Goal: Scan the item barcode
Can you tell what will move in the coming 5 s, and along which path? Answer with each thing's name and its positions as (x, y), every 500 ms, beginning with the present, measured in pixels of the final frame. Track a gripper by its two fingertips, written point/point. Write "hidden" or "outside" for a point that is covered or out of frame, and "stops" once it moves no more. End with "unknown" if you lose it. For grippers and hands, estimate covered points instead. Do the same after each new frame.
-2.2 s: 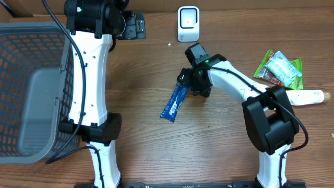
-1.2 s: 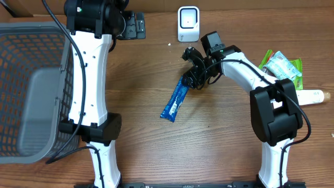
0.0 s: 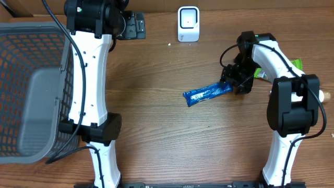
blue snack packet: (208, 93) (207, 93) (206, 93) (204, 91) (201, 95) (197, 101) (196, 101) (186, 101) (193, 94) (200, 88) (202, 83)
robot's right gripper: (218, 87)/(235, 94) (212, 85)/(229, 88) (215, 90)/(222, 91) (214, 89)/(216, 90) (208, 99)/(215, 102) (205, 76)/(221, 74) (178, 116)/(189, 109) (171, 116)/(182, 105) (180, 93)/(197, 85) (198, 71)/(216, 70) (203, 94)/(217, 93)

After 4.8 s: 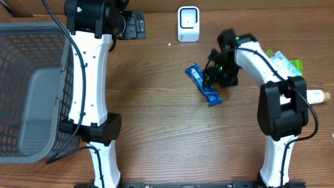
blue snack packet: (204, 84) (200, 83) (197, 83) (197, 82) (198, 82) (197, 84) (194, 85) (197, 86) (205, 77) (211, 56) (208, 43)
robot's right gripper: (203, 88)/(220, 87) (203, 92)/(211, 92) (197, 91)/(206, 91) (191, 80)/(206, 75) (196, 76)/(203, 74) (194, 86)/(202, 84) (192, 84)/(198, 83) (196, 86)/(196, 86) (205, 74)/(205, 74) (206, 55)/(206, 55) (207, 41)/(207, 41)

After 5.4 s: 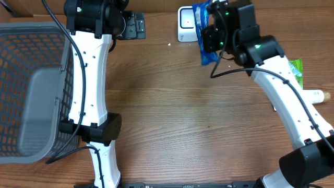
blue snack packet: (206, 33) hidden (204, 9) (202, 15) (203, 15) (202, 15) (197, 25) (195, 43) (255, 68) (290, 94) (283, 96)
robot's right gripper: (203, 32)/(203, 32) (207, 9)/(207, 9) (204, 2)/(204, 2) (202, 13)/(202, 13) (205, 12)/(205, 12) (203, 12)/(203, 12) (198, 18)/(198, 18) (191, 42)/(191, 42) (256, 62)/(256, 62) (290, 72)/(298, 90) (274, 56)/(292, 78)

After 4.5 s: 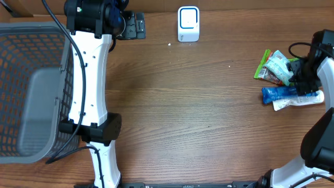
blue snack packet: (290, 94) (283, 96) stops
robot's left gripper: (107, 33)/(138, 30) (107, 33)/(138, 30) (107, 33)/(138, 30) (107, 33)/(138, 30) (107, 33)/(138, 30) (107, 33)/(138, 30) (107, 33)/(138, 30) (107, 33)/(138, 30) (107, 33)/(138, 30) (109, 43)/(139, 40) (93, 81)/(125, 78)
robot's right gripper: (290, 72)/(298, 90) (274, 56)/(292, 78) (238, 91)/(263, 90) (244, 93)/(273, 92) (257, 78)/(289, 80) (259, 92)/(288, 94) (247, 105)/(273, 106) stops

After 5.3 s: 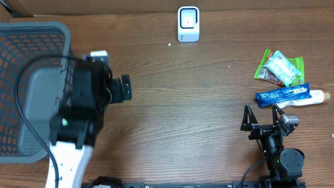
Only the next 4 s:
robot's left gripper: (93, 81)/(124, 78) (90, 93)/(120, 94) (92, 107)/(121, 108) stops

